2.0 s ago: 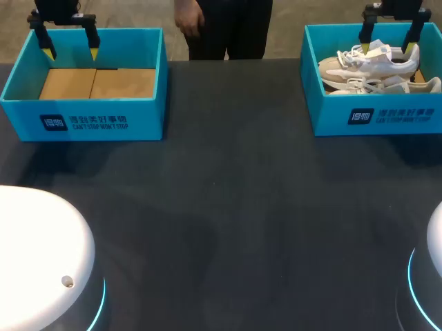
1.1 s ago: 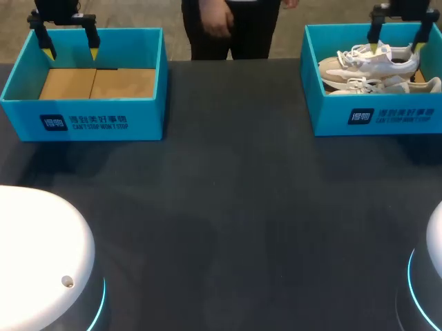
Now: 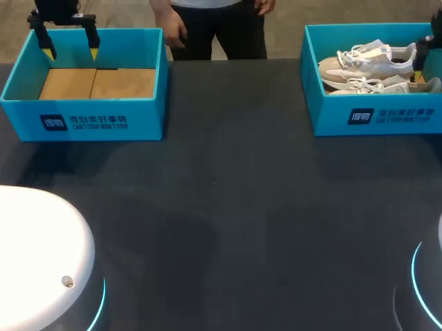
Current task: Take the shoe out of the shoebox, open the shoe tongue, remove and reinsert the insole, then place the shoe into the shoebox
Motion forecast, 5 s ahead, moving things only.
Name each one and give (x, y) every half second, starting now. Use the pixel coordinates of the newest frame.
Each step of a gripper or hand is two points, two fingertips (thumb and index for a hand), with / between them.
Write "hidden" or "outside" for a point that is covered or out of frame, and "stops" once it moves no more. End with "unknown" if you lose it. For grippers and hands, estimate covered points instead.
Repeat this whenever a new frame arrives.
white sneaker: (383, 93) (383, 93) (384, 93) (384, 93) (384, 89) (386, 71) (384, 55) (380, 40) (372, 38) (360, 46) (349, 53)
hand on the left: (186, 38)/(184, 47) (195, 38)/(193, 48) (193, 38)/(191, 47) (191, 37)/(189, 47) (189, 37)/(187, 46) (187, 37)/(185, 46) (186, 37)/(185, 45) (187, 36)/(186, 44) (193, 32)/(191, 40) (201, 25)/(199, 34) (209, 19)/(207, 28)
hand on the right: (256, 8)/(259, 14) (258, 4)/(260, 11) (257, 5)/(260, 12) (257, 5)/(260, 12) (256, 5)/(260, 12) (255, 5)/(259, 12) (255, 4)/(259, 12) (256, 4)/(260, 11) (261, 3)/(265, 11) (268, 3)/(271, 10) (276, 2)/(278, 9)
robot's right gripper: (420, 78)/outside (417, 89)/outside (415, 93)/outside (425, 98)/(439, 98) (434, 99)/(439, 98) outside outside outside outside (441, 32)/outside (414, 54)/(418, 53)

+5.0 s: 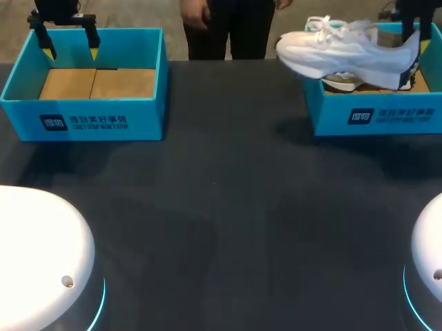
white sneaker: (349, 53) (313, 86) (277, 120) (249, 141) (244, 156) (249, 183) (247, 188) stops
hand on the left: (209, 19)/(207, 28) (216, 14)/(213, 24) (222, 10)/(220, 19) (224, 10)/(222, 18) stops
hand on the right: (276, 2)/(278, 9) outside outside outside outside (287, 8)/(289, 15) stops
robot's right gripper: (414, 54)/(418, 53) (381, 87)/(385, 86) (348, 119)/(352, 118) (319, 141)/(323, 140) (312, 155)/(316, 155) (312, 182)/(316, 181) (308, 191)/(312, 190) (301, 192)/(317, 190) (285, 171)/(321, 158) (301, 161)/(328, 136) (321, 158)/(331, 126)

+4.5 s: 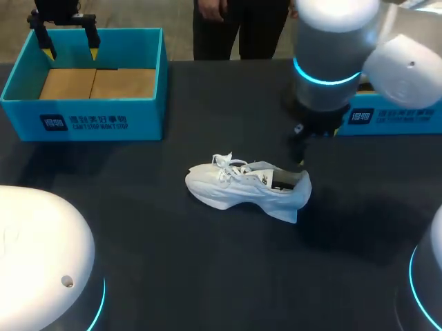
white sneaker: (249, 190) (249, 190) (249, 190) (249, 190) (249, 190) (249, 190) (246, 191) (242, 194) (237, 197) stops
hand on the left: (226, 12)/(223, 21) (226, 12)/(224, 21) (227, 12)/(224, 21) (227, 13)/(225, 22) (228, 16)/(225, 26) (228, 20)/(225, 29) (224, 72)/(214, 84) (212, 153)/(190, 168) (214, 179)/(190, 199) (232, 74)/(224, 87) (223, 26)/(218, 35)
hand on the right: (289, 10)/(291, 17) (290, 10)/(292, 17) (290, 10)/(292, 17) (289, 10)/(291, 18) (281, 13)/(283, 21) (274, 16)/(275, 25) (268, 50)/(276, 65) (268, 114)/(293, 137) (260, 130)/(286, 156) (265, 54)/(266, 65) (300, 16)/(302, 23)
robot's right gripper: (301, 161)/(328, 136) (321, 158)/(331, 126) (330, 159)/(325, 126) (330, 167)/(323, 134) (347, 180)/(338, 149) (361, 191)/(353, 159) (359, 205)/(352, 173) (359, 206)/(352, 174) (358, 205)/(352, 174) (353, 201)/(348, 169) (339, 198)/(333, 167)

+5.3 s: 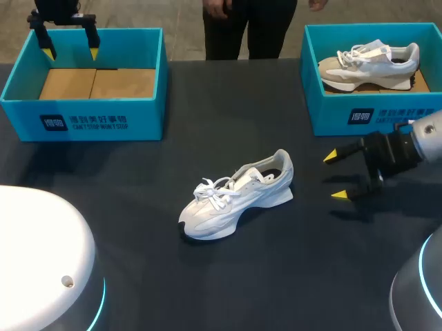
white sneaker: (237, 197) (237, 197) (237, 197) (237, 197) (237, 197) (237, 197) (237, 197) (237, 197) (237, 197) (240, 195) (249, 194)
hand on the left: (231, 9)/(227, 18) (219, 7)/(215, 16) (215, 6)/(211, 14) stops
hand on the right: (309, 4)/(311, 10) (284, 2)/(285, 10) (287, 1)/(289, 7) (285, 1)/(287, 7) stops
robot's right gripper: (333, 196)/(327, 164) (323, 189)/(315, 159) (317, 184)/(307, 154) (310, 183)/(299, 154) (303, 183)/(290, 156) (297, 185)/(281, 159) (291, 190)/(275, 164) (285, 193)/(268, 167) (280, 194)/(263, 169) (281, 193)/(268, 172) (294, 197)/(285, 176)

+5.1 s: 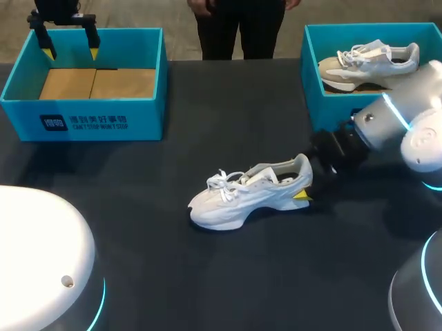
white sneaker: (251, 194) (247, 199) (245, 200) (243, 201) stops
hand on the left: (214, 6)/(211, 15) (214, 6)/(211, 15) (214, 6)/(210, 15) (214, 5)/(210, 14) (213, 5)/(209, 14) (214, 5)/(209, 14) (214, 6)/(210, 15) (214, 6)/(211, 15) (215, 5)/(211, 14) (218, 4)/(214, 13) (223, 2)/(219, 11)
hand on the right: (284, 2)/(286, 9) (284, 2)/(286, 9) (283, 2)/(285, 9) (282, 2)/(284, 9) (282, 2)/(282, 10) (282, 2)/(283, 10) (282, 2)/(284, 10) (282, 2)/(283, 10) (282, 2)/(284, 9) (287, 1)/(289, 6) (294, 0)/(296, 5)
robot's left gripper: (57, 57)/(92, 57) (57, 57)/(92, 57) (57, 57)/(92, 57) (57, 57)/(92, 57) (57, 57)/(92, 57) (57, 57)/(92, 57) (57, 57)/(92, 57) (57, 57)/(92, 57) (57, 57)/(92, 57) (59, 58)/(95, 57) (92, 62)/(130, 61)
robot's right gripper: (295, 198)/(287, 176) (290, 205)/(286, 181) (285, 210)/(282, 186) (285, 211)/(282, 187) (285, 212)/(282, 188) stops

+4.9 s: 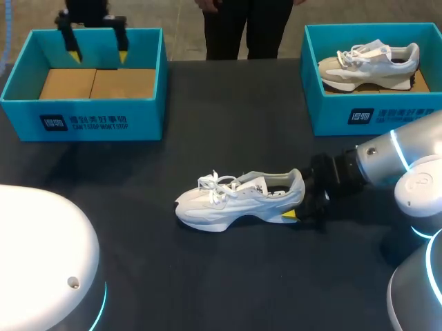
hand on the left: (222, 2)/(218, 12) (229, 1)/(226, 10) (237, 0)/(235, 8) (238, 0)/(236, 8) outside outside (242, 0)/(239, 7) stops
hand on the right: (293, 0)/(295, 5) (298, 1)/(300, 6) (303, 1)/(305, 8) stops
robot's left gripper: (84, 60)/(122, 60) (122, 76)/(162, 74) (147, 111)/(188, 106) (177, 144)/(217, 140) (203, 161)/(242, 160) (221, 167)/(259, 169) (232, 171)/(269, 176) (236, 174)/(271, 182) (230, 179)/(264, 189) (222, 176)/(258, 183) (235, 180)/(246, 181)

